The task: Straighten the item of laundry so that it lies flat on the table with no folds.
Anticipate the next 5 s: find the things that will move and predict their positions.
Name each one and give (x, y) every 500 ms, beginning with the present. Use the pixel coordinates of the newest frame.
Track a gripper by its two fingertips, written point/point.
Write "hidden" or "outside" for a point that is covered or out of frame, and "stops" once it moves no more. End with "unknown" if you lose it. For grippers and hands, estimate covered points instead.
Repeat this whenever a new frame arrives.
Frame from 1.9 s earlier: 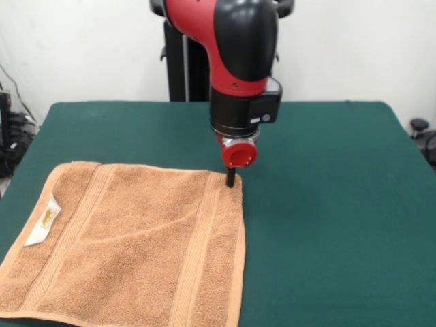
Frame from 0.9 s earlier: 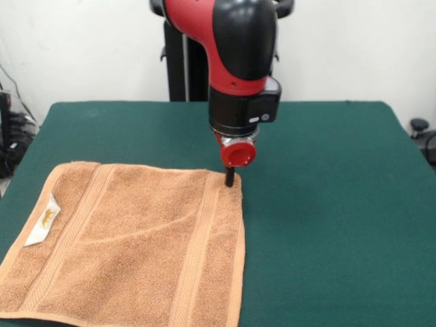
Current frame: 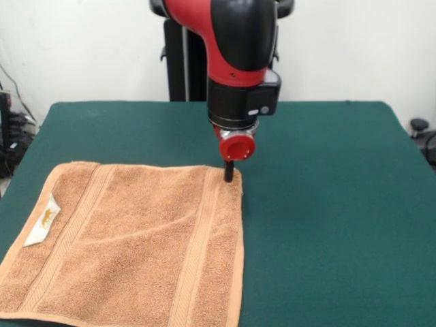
orange towel: (132, 245) (132, 244) (132, 243) (133, 242) (132, 242) (132, 242) (133, 241) (133, 241) (136, 237) (139, 233) (140, 231)
gripper: (225, 176)/(225, 176) (224, 170)/(224, 170) (212, 161)/(212, 161) (214, 156)/(214, 156) (209, 154)/(209, 154) (202, 151)/(202, 151) (210, 152)/(210, 152) (212, 152)/(212, 152) (222, 150)/(222, 150) (224, 141)/(224, 141) (216, 137)/(216, 137)

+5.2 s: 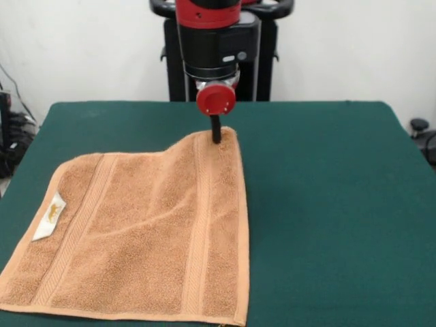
gripper: (215, 137)/(215, 136) (211, 146)/(210, 132) (200, 147)/(200, 134) (193, 147)/(190, 132) (141, 162)/(137, 145) (32, 196)/(32, 175) (6, 202)/(6, 180) (34, 198)/(30, 176) (26, 179)/(23, 158) (18, 158)/(16, 138) (9, 165)/(7, 145)

